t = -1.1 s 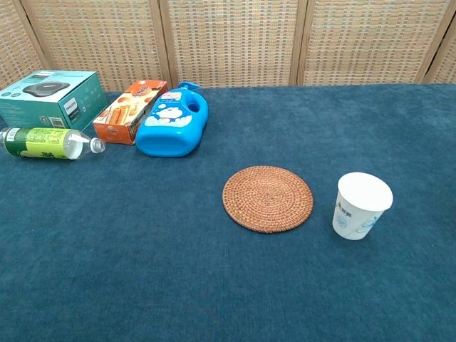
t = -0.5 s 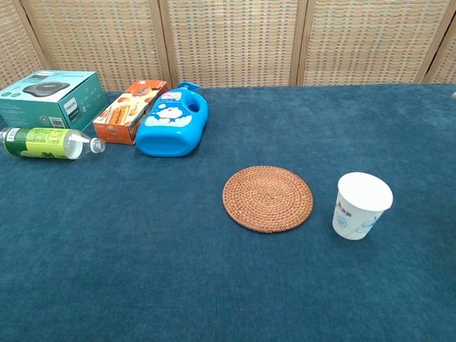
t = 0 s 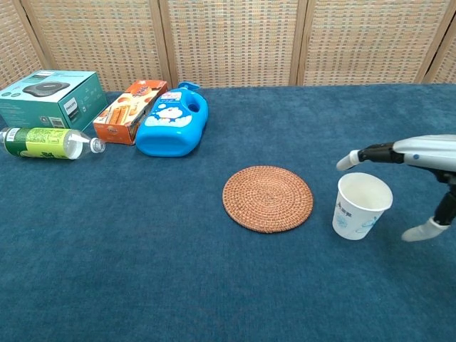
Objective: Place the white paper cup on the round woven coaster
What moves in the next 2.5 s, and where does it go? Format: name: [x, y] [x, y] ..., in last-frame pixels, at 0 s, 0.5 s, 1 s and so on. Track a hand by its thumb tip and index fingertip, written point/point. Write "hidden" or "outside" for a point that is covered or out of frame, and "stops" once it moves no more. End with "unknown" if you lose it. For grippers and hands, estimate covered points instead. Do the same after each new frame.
white paper cup: [361, 205] [361, 200] [331, 172] [279, 154] [273, 175] [264, 172]
five-fingered robot hand: [405, 237]/[339, 167] [368, 227]/[332, 190] [329, 189]/[311, 162] [275, 170]/[257, 145] [269, 190]/[249, 165] [266, 180]/[222, 122]

